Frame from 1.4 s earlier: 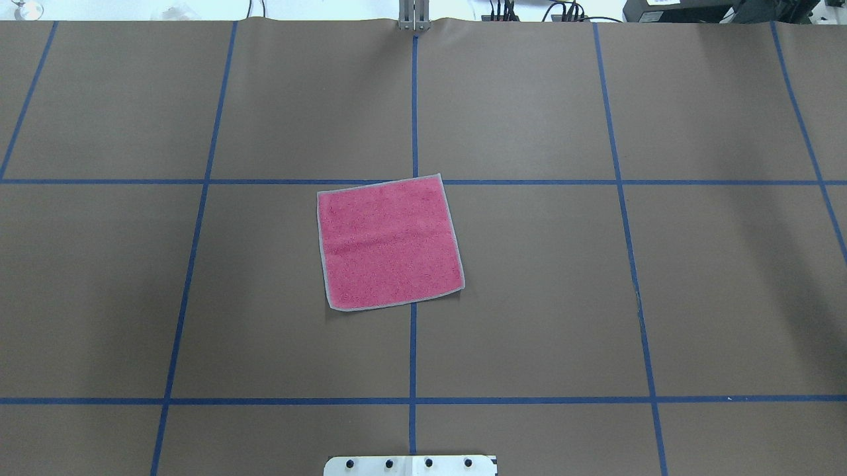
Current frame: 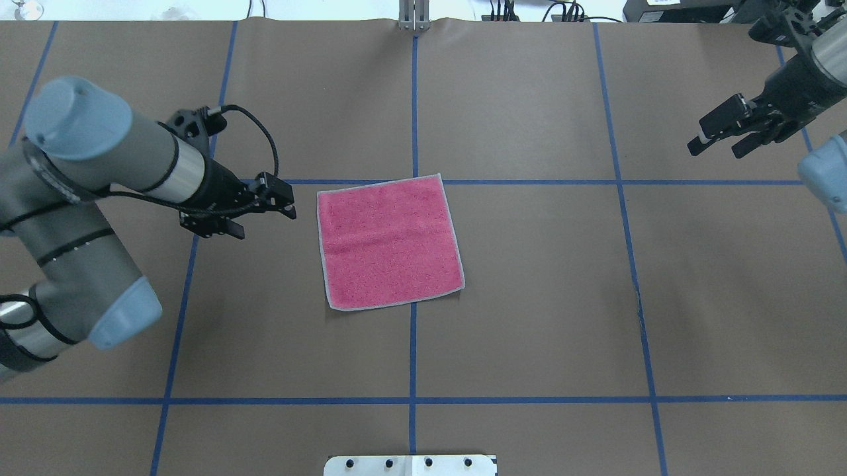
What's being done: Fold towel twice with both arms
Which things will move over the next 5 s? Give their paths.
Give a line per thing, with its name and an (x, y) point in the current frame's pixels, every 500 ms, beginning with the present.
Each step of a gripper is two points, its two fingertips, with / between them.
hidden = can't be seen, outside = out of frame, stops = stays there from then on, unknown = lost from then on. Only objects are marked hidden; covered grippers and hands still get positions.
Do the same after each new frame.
robot's left gripper: (246, 233)/(293, 215) (299, 285)/(344, 263) (312, 300)/(355, 280) (319, 301)/(359, 281) (334, 300)/(360, 287) (339, 304)/(360, 293) (352, 300)/(352, 299) stops
robot's right gripper: (690, 152)/(731, 154) (627, 173)/(670, 174) (573, 182)/(616, 186) (559, 184)/(602, 188) (558, 184)/(601, 188) (557, 185)/(600, 190) (545, 198)/(588, 201) (473, 219)/(518, 228) (442, 248)/(487, 259) (441, 261)/(484, 272) (444, 266)/(482, 275)

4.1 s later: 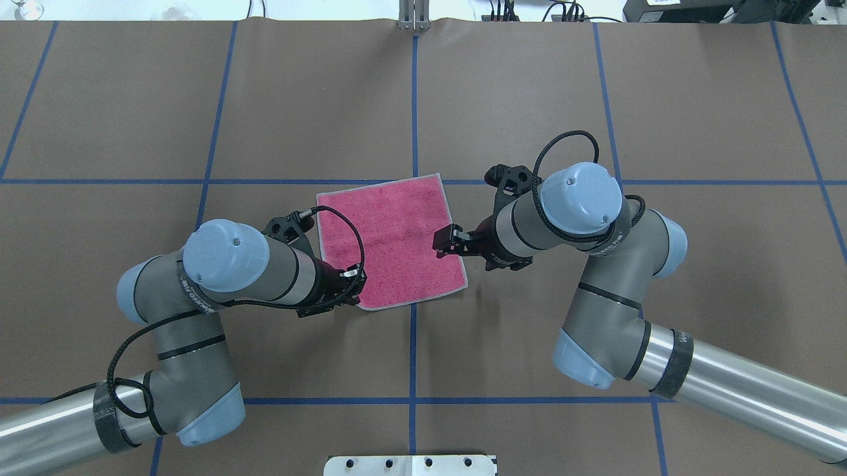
pink and grey towel: (392, 243) (392, 243) (392, 243) (391, 243) (389, 243) (387, 242) (384, 231) (383, 225) (382, 219) stops
robot's left gripper: (356, 299)/(356, 299) (356, 299)/(356, 298) (356, 299)/(356, 298) (356, 299)/(356, 299) (356, 298)/(356, 298) (355, 291)/(356, 291) (342, 262)/(342, 262) (330, 240)/(331, 240) (327, 222)/(327, 221) (324, 217)/(324, 216) (320, 216)/(320, 215)
robot's right gripper: (441, 251)/(486, 263) (442, 262)/(483, 273) (444, 266)/(482, 276) (455, 272)/(468, 275) (457, 274)/(457, 274) (449, 269)/(450, 269) (447, 245)/(448, 245) (439, 217)/(440, 217) (442, 196)/(442, 196) (439, 187)/(440, 187) (442, 187)/(443, 187)

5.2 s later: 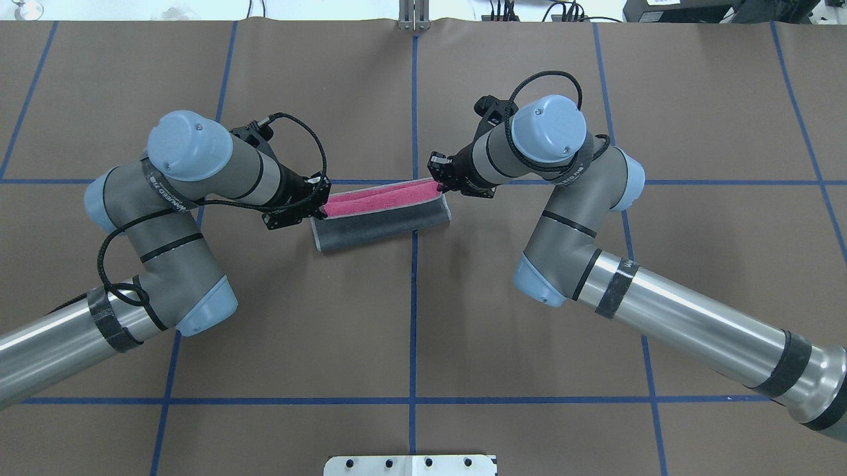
robot's left gripper: (322, 214)/(323, 214) (328, 211)/(328, 211) (326, 211)/(329, 209) (304, 214)/(338, 189) (306, 212)/(343, 183) (322, 210)/(358, 180) (338, 206)/(373, 177) (357, 198)/(391, 168) (373, 188)/(407, 158) (370, 175)/(405, 144) (353, 147)/(387, 115)
robot's right gripper: (442, 187)/(442, 187) (438, 185)/(438, 185) (435, 183)/(441, 186) (423, 174)/(455, 190) (424, 167)/(464, 188) (441, 147)/(481, 168) (452, 136)/(492, 157) (458, 133)/(498, 154) (464, 129)/(505, 150) (466, 132)/(506, 153) (444, 165)/(485, 184)

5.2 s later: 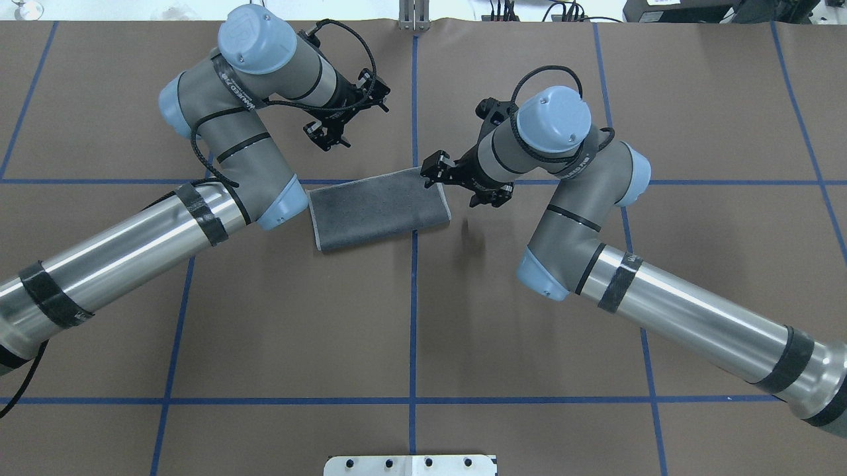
pink and grey towel: (377, 209) (377, 209) (377, 209) (377, 209) (374, 209) (374, 219) (369, 244) (355, 267) (349, 276) stops
robot's left gripper: (349, 142)/(384, 111) (347, 141)/(381, 109) (344, 143)/(379, 112) (341, 144)/(376, 114) (341, 144)/(376, 113) (339, 139)/(374, 108) (333, 141)/(367, 109) (319, 147)/(353, 116) (318, 148)/(352, 117) (302, 135)/(336, 104) (259, 143)/(294, 111)
robot's right gripper: (430, 182)/(472, 200) (422, 203)/(462, 217) (425, 205)/(459, 216) (430, 207)/(455, 215) (441, 211)/(442, 211) (438, 212)/(439, 212) (393, 274)/(394, 274) (331, 308)/(332, 308) (309, 302)/(327, 305) (298, 280)/(351, 294) (392, 215)/(440, 230)

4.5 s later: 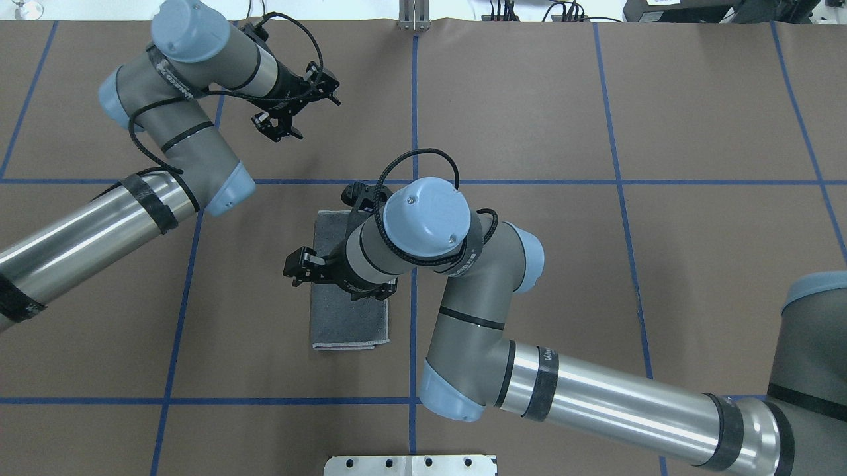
pink and grey towel: (349, 279) (349, 279) (349, 279) (349, 279) (349, 279) (349, 279) (350, 279) (351, 279) (349, 267) (348, 247) (348, 229)
robot's left gripper: (300, 134)/(335, 104) (258, 144)/(293, 112) (256, 205)/(292, 174) (291, 298)/(331, 266) (306, 342)/(346, 312) (308, 350)/(346, 324) (316, 347)/(340, 330) (331, 339)/(334, 336) (339, 319)/(340, 319) (334, 254)/(334, 254) (349, 214)/(349, 213)
robot's right gripper: (300, 279)/(353, 292) (396, 213)/(444, 227) (465, 160)/(511, 172) (473, 152)/(519, 164) stops

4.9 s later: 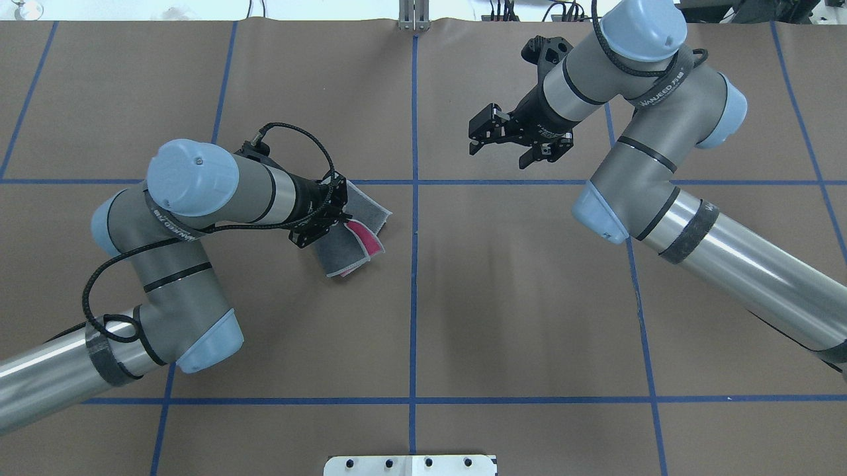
robot's left gripper: (346, 217)/(346, 216) (352, 208)/(353, 207) (352, 204)/(352, 203) (345, 195)/(345, 194) (339, 189)/(339, 188) (345, 188)/(346, 186) (335, 203)/(350, 164) (342, 198)/(358, 154) (327, 178)/(343, 136) (329, 161)/(345, 118) (307, 134)/(326, 89)
robot's right gripper: (473, 150)/(519, 163) (476, 149)/(521, 161) (475, 149)/(521, 161) (475, 150)/(520, 162) (474, 150)/(520, 162) (475, 150)/(520, 161) (475, 150)/(520, 161) (476, 150)/(521, 162) (477, 151)/(522, 163) (476, 149)/(521, 161) (440, 153)/(487, 163)

